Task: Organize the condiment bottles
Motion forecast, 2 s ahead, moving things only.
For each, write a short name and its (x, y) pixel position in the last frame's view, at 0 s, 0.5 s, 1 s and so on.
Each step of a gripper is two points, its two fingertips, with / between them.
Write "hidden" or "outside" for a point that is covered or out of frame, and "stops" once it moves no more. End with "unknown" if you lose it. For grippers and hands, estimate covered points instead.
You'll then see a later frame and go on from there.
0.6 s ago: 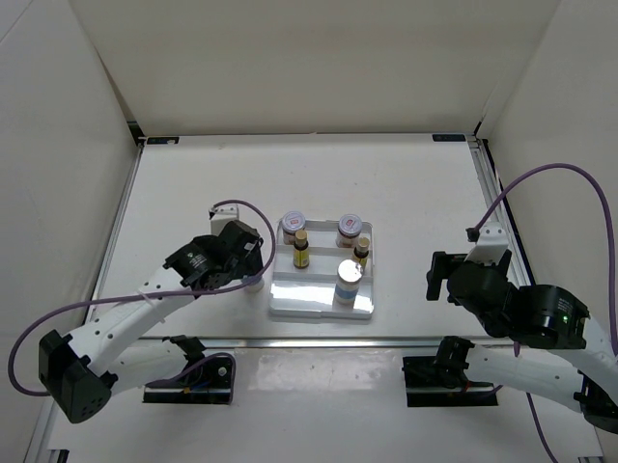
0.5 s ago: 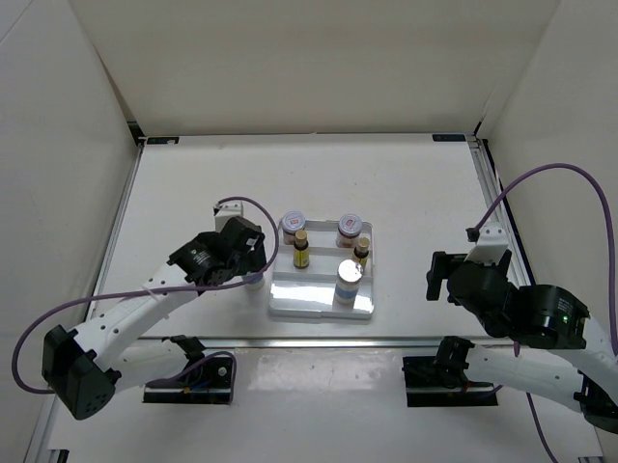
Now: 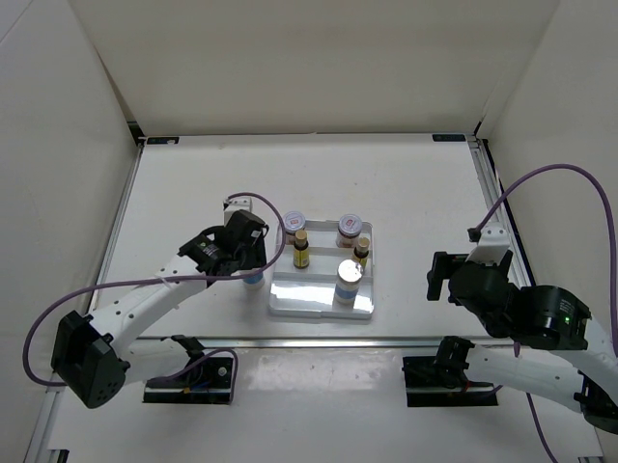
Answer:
white shaker bottle with blue label and silver cap: (253, 271) (279, 276) (292, 285) stops
robot's left gripper: (236, 257)/(260, 256) (251, 248)/(275, 249) (281, 273)/(305, 279) (277, 266)/(311, 273) (189, 236)/(229, 235)

